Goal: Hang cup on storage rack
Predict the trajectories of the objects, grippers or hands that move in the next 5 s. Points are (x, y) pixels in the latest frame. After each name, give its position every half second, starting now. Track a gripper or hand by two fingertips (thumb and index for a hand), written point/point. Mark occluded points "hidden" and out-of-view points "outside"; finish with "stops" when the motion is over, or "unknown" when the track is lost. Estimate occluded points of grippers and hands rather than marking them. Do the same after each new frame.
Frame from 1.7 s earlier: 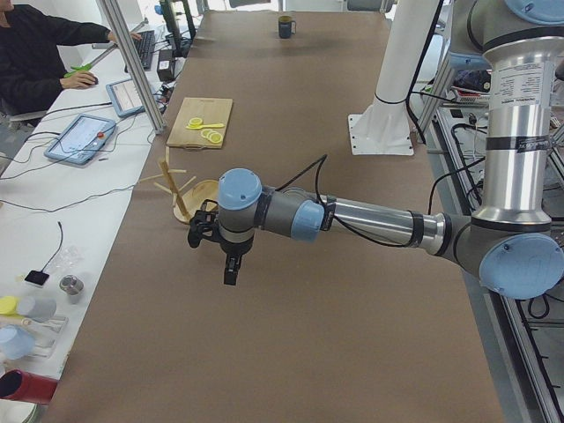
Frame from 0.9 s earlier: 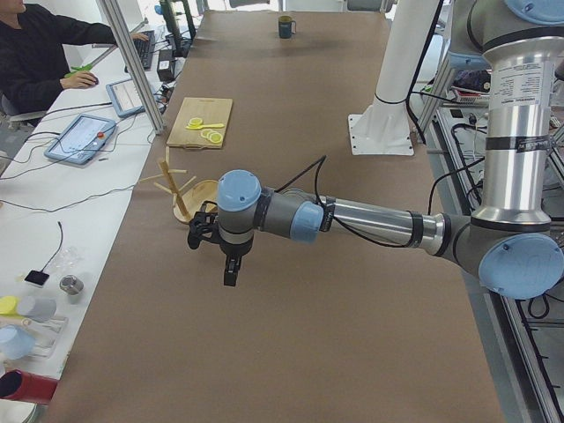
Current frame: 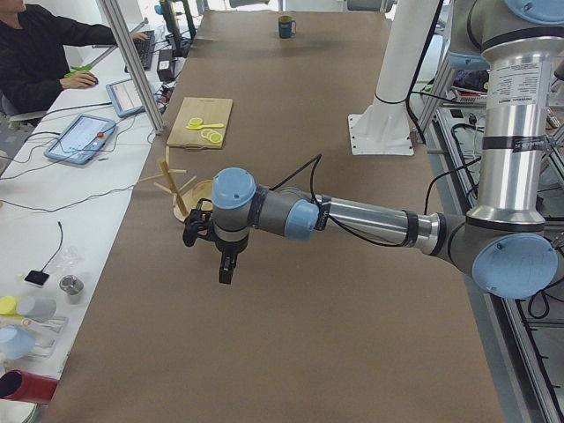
dark blue mug with yellow interior: (285, 27) (285, 27) (285, 27) (285, 27) (285, 27) (285, 27) (285, 27) (280, 25) (271, 22) (267, 42) (263, 65)
human hand on the right: (137, 41)/(147, 38) (125, 51)/(134, 51) (116, 58)/(124, 61) stops
robot's right gripper: (267, 4)/outside (267, 4)/outside (274, 4)/outside (285, 9)/(283, 2) (284, 13)/(283, 7) (280, 14)/(280, 7) (281, 18)/(280, 12) (280, 19)/(279, 16) (268, 13)/(268, 13) (257, 14)/(257, 14) (259, 46)/(259, 46)

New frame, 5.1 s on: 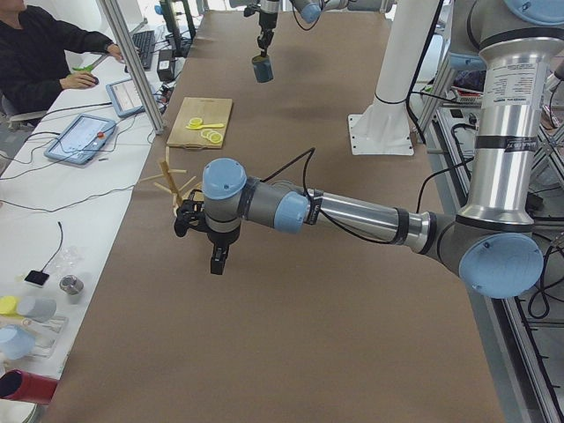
dark blue mug with yellow interior: (263, 69) (271, 93) (271, 104) (271, 114) (271, 123) (274, 123) (276, 123) hidden hidden hidden (277, 123)
human hand on the left: (90, 75)/(98, 80) (90, 75)/(98, 80) (90, 75)/(98, 80) (90, 75)/(98, 80) (90, 75)/(98, 80) (90, 75)/(98, 80) (90, 75)/(98, 80) (82, 72)/(89, 77) (73, 69)/(79, 74) outside outside
human hand on the right: (117, 59)/(125, 61) (117, 59)/(125, 61) (117, 59)/(125, 61) (117, 59)/(125, 61) (119, 57)/(127, 59) (127, 49)/(137, 49) (136, 41)/(147, 40) (107, 52)/(117, 52) (75, 64)/(82, 67) outside outside
robot's left gripper: (219, 270)/(227, 241) (220, 271)/(227, 242) (220, 273)/(228, 243) (220, 272)/(228, 243) (219, 273)/(227, 244) (217, 273)/(224, 244) (213, 259)/(224, 232) (234, 207)/(243, 184) (257, 167)/(266, 147) (268, 140)/(279, 124) (269, 136)/(281, 121)
robot's right gripper: (261, 52)/(261, 52) (271, 80)/(271, 80) (270, 97)/(271, 97) (268, 108)/(268, 107) (272, 111)/(272, 110) (275, 111)/(275, 110) (272, 107)/(275, 98) (258, 83)/(264, 75) (253, 64)/(258, 56) (252, 56)/(257, 48) (253, 54)/(257, 46)

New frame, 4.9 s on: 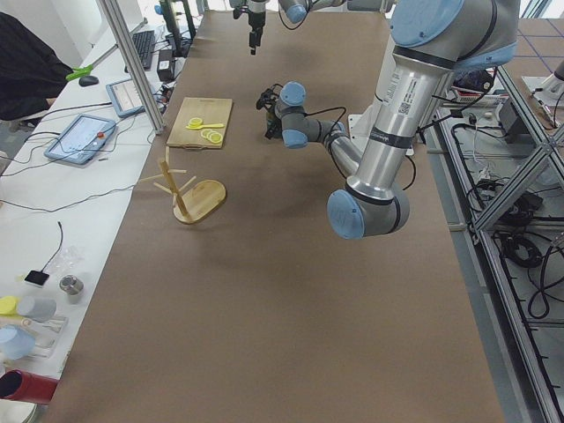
dark blue mug with yellow interior: (277, 123) (277, 123) (277, 123) (277, 123) (277, 123) (276, 123) (276, 122) (269, 121) (249, 118) (228, 115) (211, 113)
robot's left gripper: (269, 136)/(280, 121) (277, 134)/(290, 121) (286, 134)/(299, 123) (286, 133)/(297, 122) (281, 133)/(292, 123) (277, 134)/(287, 124) (279, 133)/(287, 125) (284, 127)/(287, 124) (272, 112)/(275, 109) (237, 115)/(239, 111) (216, 126)/(216, 121)

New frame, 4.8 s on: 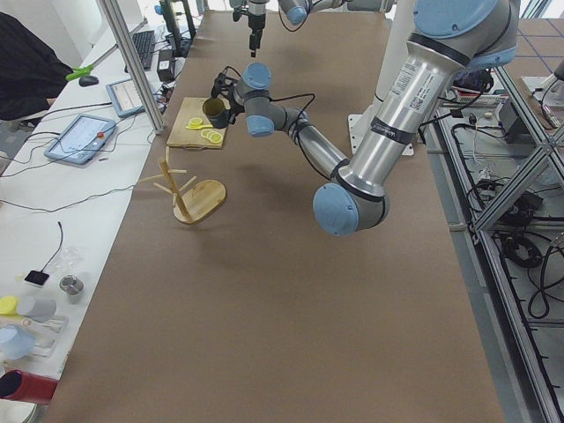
dark blue mug with yellow interior: (216, 113) (204, 114) (193, 116) (182, 117) (177, 117) (172, 117) (168, 118) (169, 125) (170, 132) (172, 138) (176, 141)
robot's left gripper: (223, 123)/(225, 118) (209, 126)/(209, 121) (204, 121)/(203, 116) (199, 116)/(197, 111) (192, 117)/(189, 112) (185, 113)/(182, 109) (182, 111)/(178, 107) (180, 120)/(176, 117) (181, 124)/(177, 122) (185, 130)/(180, 128) (187, 133)/(183, 132)

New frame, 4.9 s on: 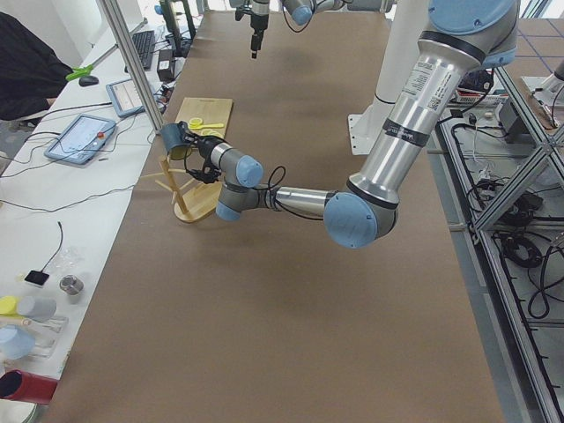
dark blue mug with yellow interior: (175, 141) (177, 141) (180, 140) (182, 140) (185, 135) (185, 134) (180, 138) (177, 141) stops
robot's left gripper: (187, 133)/(183, 131) (188, 135)/(184, 133) (194, 134)/(189, 132) (192, 133)/(187, 131) (194, 130)/(189, 129) (196, 125)/(191, 123) (191, 131)/(186, 129) (187, 134)/(182, 133) stops

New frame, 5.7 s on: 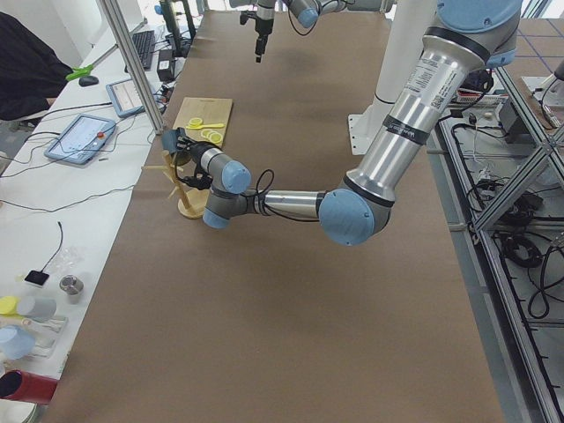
robot's left gripper: (185, 139)/(180, 138) (186, 141)/(179, 139) (186, 143)/(178, 141) (189, 146)/(173, 143) (190, 148)/(166, 144) (184, 147)/(158, 143) (186, 140)/(158, 134) (172, 126)/(146, 110) (152, 126)/(134, 98) (137, 136)/(127, 101) (119, 170)/(113, 131)

